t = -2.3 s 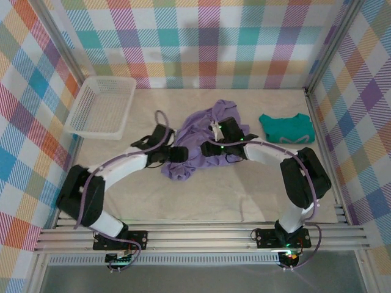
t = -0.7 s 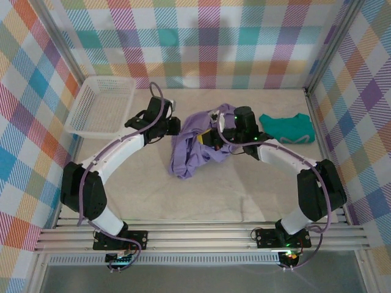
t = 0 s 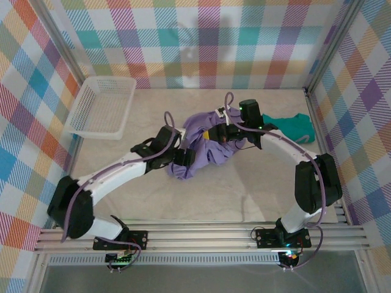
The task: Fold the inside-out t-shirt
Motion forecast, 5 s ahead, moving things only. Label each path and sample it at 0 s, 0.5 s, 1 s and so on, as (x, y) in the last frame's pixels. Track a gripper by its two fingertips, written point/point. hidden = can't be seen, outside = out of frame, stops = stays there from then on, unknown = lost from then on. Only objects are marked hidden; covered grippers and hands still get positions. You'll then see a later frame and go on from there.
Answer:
robot's left gripper: (175, 150)/(191, 155) (196, 143)/(197, 143) (202, 150)/(202, 150) (202, 148)/(203, 148) (201, 147)/(201, 147) (184, 144)/(190, 143) (179, 144)/(195, 150) (194, 145)/(204, 151) (186, 142)/(198, 146) (199, 153)/(205, 158) (204, 152)/(209, 156)
robot's right gripper: (204, 136)/(204, 136) (212, 138)/(213, 138) (227, 140)/(233, 139) (215, 158)/(220, 154) (210, 150)/(210, 150) (213, 154)/(213, 153) (212, 157)/(212, 157) stops

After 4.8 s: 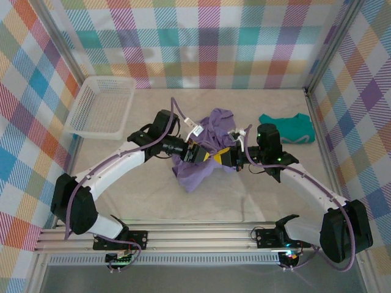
robot's left gripper: (203, 151)/(208, 156) (206, 154)/(209, 157) (207, 154)/(207, 154) (207, 150)/(207, 150) (207, 146)/(207, 146) (207, 143)/(207, 144) (206, 143)/(206, 143) (202, 139)/(203, 139) (200, 129)/(200, 129) (202, 127)/(202, 127) (204, 127)/(204, 127)
robot's right gripper: (215, 157)/(215, 157) (215, 158)/(215, 158) (215, 158)/(215, 158) (221, 150)/(227, 146) (212, 163)/(216, 156) (202, 169)/(206, 163) (204, 158)/(205, 157) (206, 156)/(207, 155) (213, 141)/(213, 140) (223, 142)/(224, 141) (219, 139)/(219, 139)

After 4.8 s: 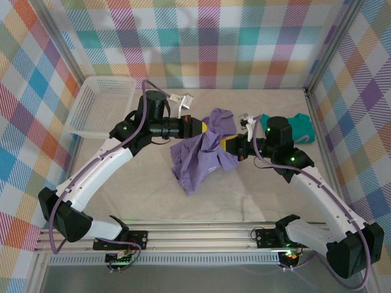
robot's left gripper: (206, 128)/(206, 128) (202, 129)/(202, 129) (205, 129)/(205, 129) (208, 129)/(208, 129) (205, 126)/(207, 127) (198, 139)/(205, 141) (204, 138)/(213, 141) (219, 143)/(219, 143) (215, 143)/(215, 143) (208, 138)/(208, 138) (207, 135)/(207, 135)
robot's right gripper: (221, 142)/(222, 142) (221, 133)/(221, 132) (225, 139)/(226, 138) (212, 149)/(221, 140) (216, 140)/(216, 139) (215, 134)/(216, 133) (217, 136)/(217, 136) (226, 139)/(226, 138) (226, 138)/(228, 136) (227, 144)/(234, 137) (206, 154)/(211, 149)

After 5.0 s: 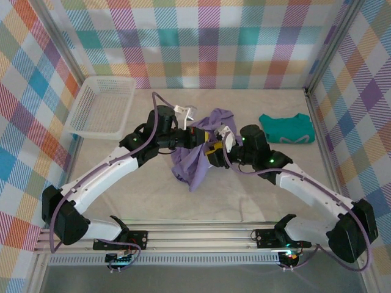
robot's left gripper: (207, 135)/(207, 135) (203, 134)/(203, 134) (206, 135)/(206, 135) (206, 138)/(206, 138) (207, 139)/(207, 139) (207, 140)/(207, 140) (207, 141)/(207, 141) (206, 140)/(208, 141) (201, 141)/(207, 143) (192, 147)/(200, 151) (200, 151)/(200, 151)
robot's right gripper: (206, 154)/(211, 149) (218, 152)/(218, 151) (212, 156)/(217, 149) (213, 147)/(216, 142) (210, 151)/(212, 144) (208, 147)/(210, 141) (209, 145)/(209, 144) (212, 145)/(212, 144) (213, 140)/(213, 140) (213, 131)/(213, 131) (213, 126)/(213, 126)

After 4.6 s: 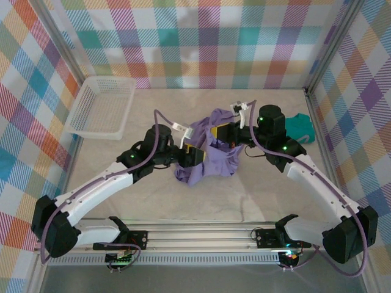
robot's left gripper: (197, 150)/(205, 154) (197, 150)/(197, 150) (192, 144)/(198, 146) (211, 140)/(212, 140) (201, 144)/(201, 144) (198, 150)/(198, 150) (182, 131)/(186, 134) (184, 138)/(189, 140) (190, 135)/(196, 135) (196, 132)/(196, 132) (198, 134)/(198, 134)
robot's right gripper: (212, 130)/(213, 130) (213, 126)/(213, 126) (211, 128)/(211, 128) (210, 132)/(210, 131) (219, 139)/(225, 132) (206, 146)/(209, 140) (202, 146)/(202, 146) (200, 140)/(200, 139) (201, 139)/(201, 139) (204, 143)/(204, 142) (199, 152)/(205, 144)

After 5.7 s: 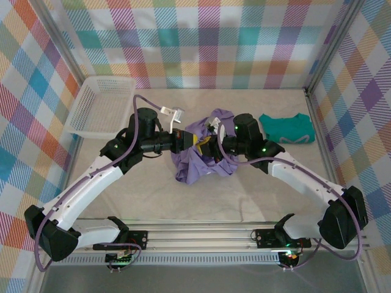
robot's left gripper: (196, 138)/(196, 138) (179, 140)/(187, 141) (194, 143)/(200, 143) (195, 148)/(195, 148) (196, 148)/(196, 148) (196, 147)/(196, 147) (196, 147)/(196, 147) (196, 147)/(196, 147) (196, 147)/(196, 147) (193, 146)/(196, 150) (193, 149)/(198, 154)
robot's right gripper: (197, 147)/(197, 146) (199, 138)/(199, 138) (200, 137)/(200, 137) (208, 141)/(208, 140) (212, 142)/(217, 140) (212, 146)/(215, 140) (201, 151)/(202, 146) (198, 149)/(199, 147) (199, 146)/(199, 146) (202, 145)/(202, 144) (205, 141)/(205, 141)

